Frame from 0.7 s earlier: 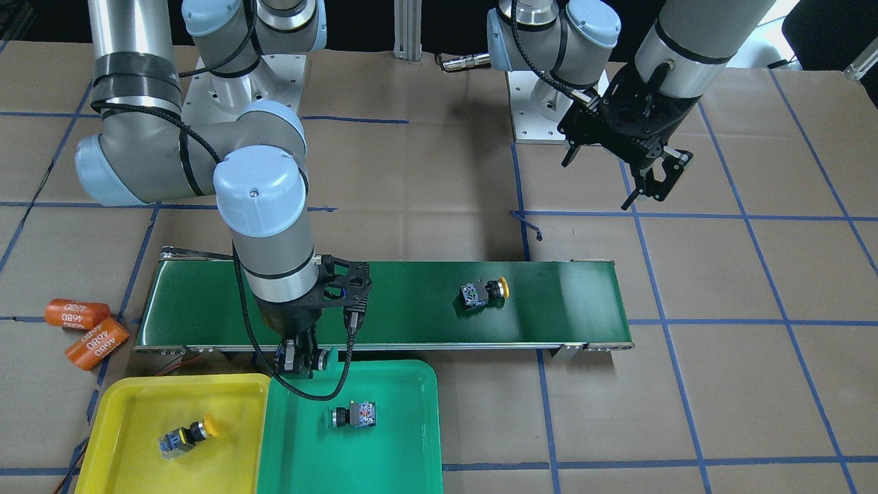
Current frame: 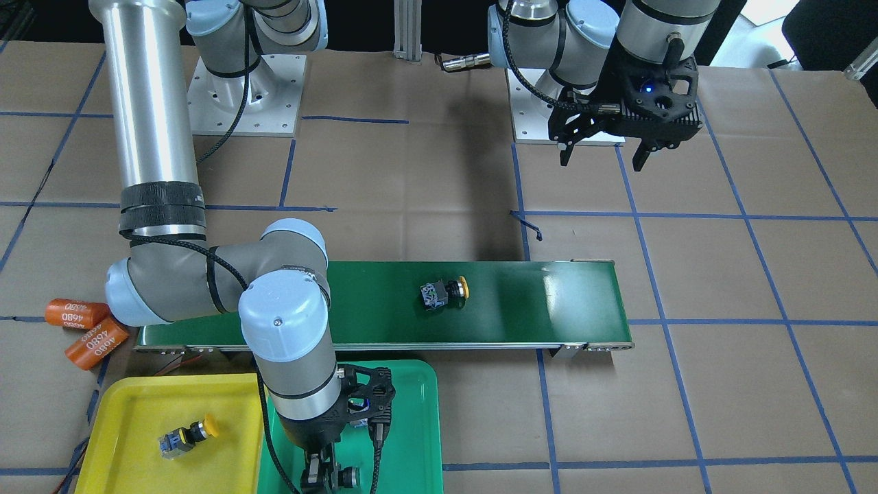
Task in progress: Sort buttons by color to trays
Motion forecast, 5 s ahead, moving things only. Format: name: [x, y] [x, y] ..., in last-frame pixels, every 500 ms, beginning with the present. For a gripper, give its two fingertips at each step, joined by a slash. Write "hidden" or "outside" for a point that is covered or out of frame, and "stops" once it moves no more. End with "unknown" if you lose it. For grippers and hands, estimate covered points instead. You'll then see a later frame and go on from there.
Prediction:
yellow-capped push button: [443, 292] [414, 292] [384, 292] [357, 292] [330, 291] [299, 297] [276, 305] hidden hidden hidden hidden
robot's right gripper: [332, 443]/[327, 492] [320, 385]/[314, 448] [308, 278]/[303, 339] [315, 262]/[317, 316] [314, 268]/[320, 315] [296, 283]/[299, 315] [265, 302]/[264, 325] [226, 378]/[223, 405] [182, 471]/outside [162, 467]/outside [168, 381]/[132, 450]

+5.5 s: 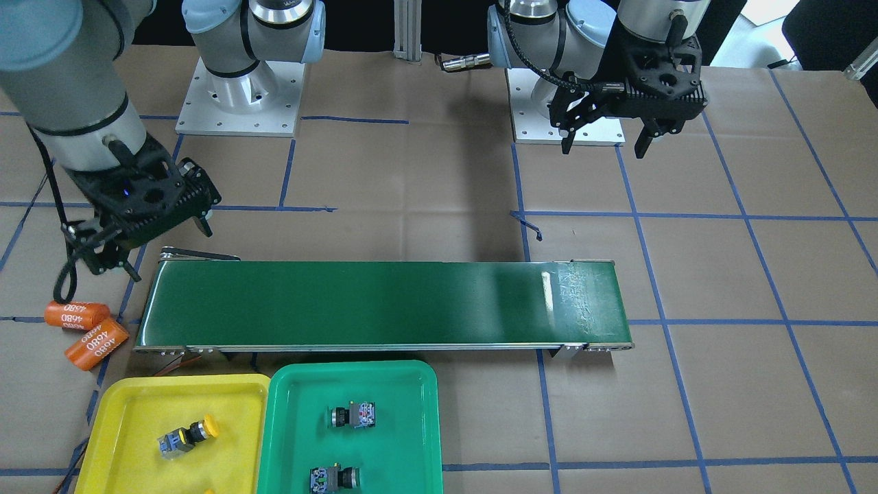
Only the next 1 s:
robot's right gripper: [204, 240]/[140, 282] [226, 199]/[152, 211] [243, 195]/[171, 193]

